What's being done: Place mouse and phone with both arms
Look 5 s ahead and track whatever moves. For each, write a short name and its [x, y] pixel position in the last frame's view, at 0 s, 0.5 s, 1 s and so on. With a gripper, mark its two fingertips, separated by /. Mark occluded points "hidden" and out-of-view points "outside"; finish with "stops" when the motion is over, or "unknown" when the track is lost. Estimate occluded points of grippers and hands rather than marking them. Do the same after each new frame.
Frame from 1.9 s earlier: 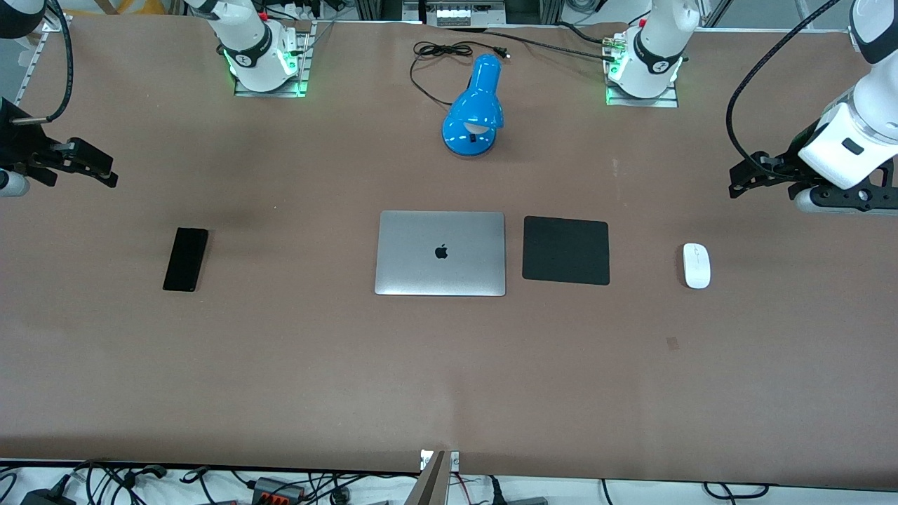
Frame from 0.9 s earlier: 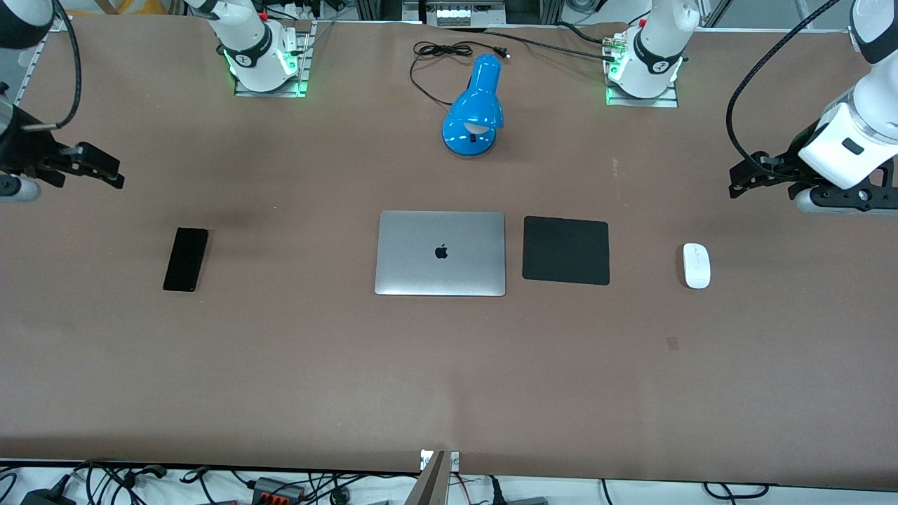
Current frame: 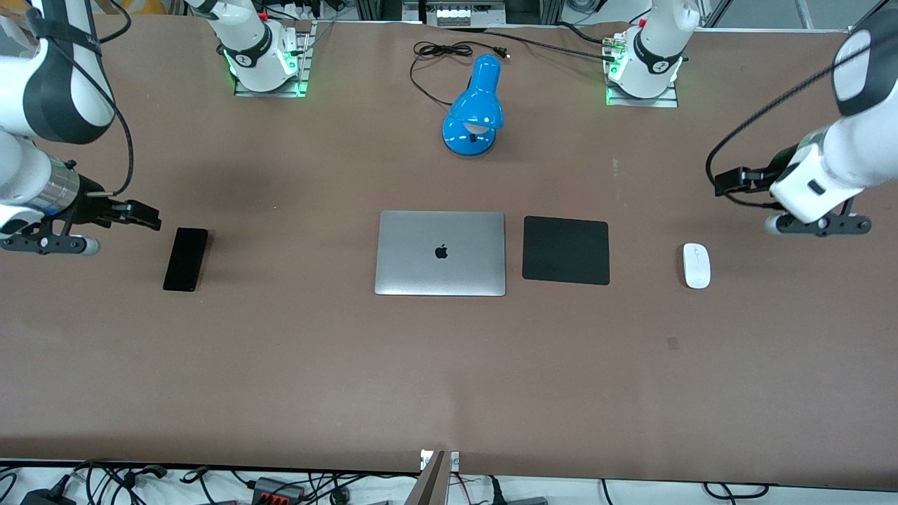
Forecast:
white computer mouse: [696, 265] [696, 265] [696, 265] [696, 266] [697, 269] [697, 271] hidden hidden hidden hidden [567, 257]
robot's left gripper: [717, 191]/[767, 192] [708, 252]/[750, 252] [692, 269]/[731, 273] [682, 264]/[718, 269] [683, 266]/[706, 269] [687, 269]/[712, 273] [651, 252]/[678, 256] [548, 252]/[572, 254] [554, 259]/[578, 259] [549, 257]/[583, 258] [569, 274]/[609, 273]
robot's right gripper: [111, 224]/[156, 226] [129, 243]/[169, 247] [151, 253]/[188, 257] [158, 255]/[193, 260] [162, 262]/[196, 267] [161, 264]/[196, 268] [164, 263]/[199, 268] [166, 262]/[200, 267] stops

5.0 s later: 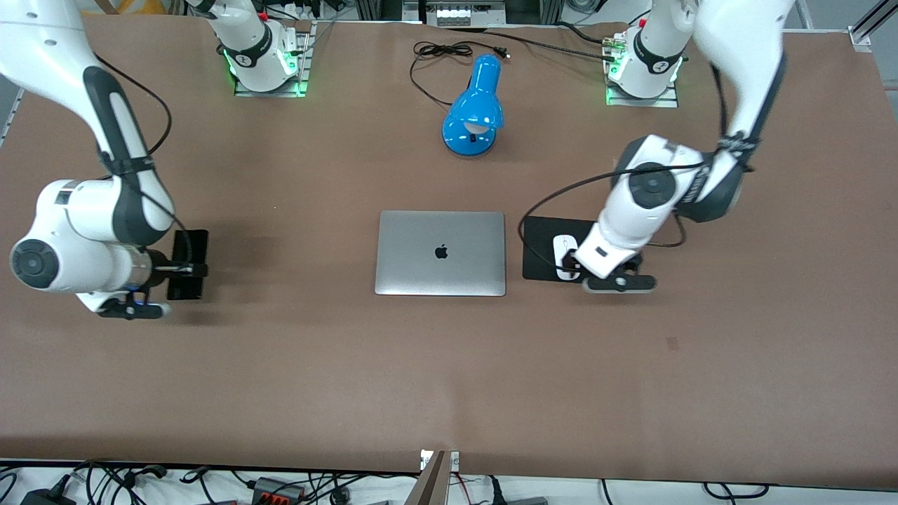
black smartphone: [188, 264] [247, 261] [306, 258] [336, 255] [348, 252] stops
robot's left gripper: [573, 273]/[613, 273] [634, 260]/[681, 266] [707, 218]/[758, 224] [736, 204]/[791, 207] [735, 174]/[790, 178] [739, 185]/[793, 189] stops
robot's right gripper: [173, 269]/[204, 270] [260, 267]/[291, 266] [303, 263]/[333, 263] [323, 260]/[353, 261] [335, 256]/[363, 258] [333, 255]/[363, 259] [315, 264]/[353, 270] [265, 278]/[308, 284] [197, 272]/[246, 279] [72, 253]/[127, 255] [43, 232]/[101, 233]

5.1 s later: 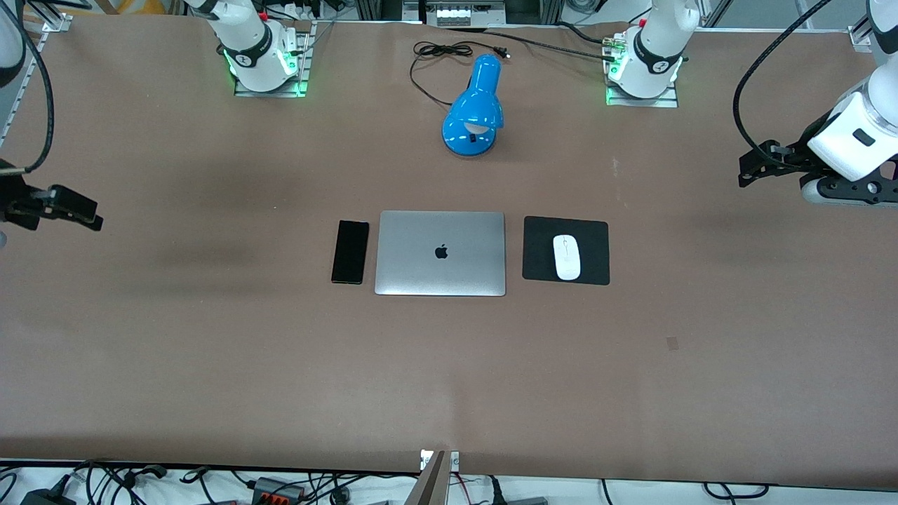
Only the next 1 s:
robot's right gripper: [40, 225]/[98, 226] [58, 198]/[114, 199] [60, 185]/[116, 186]

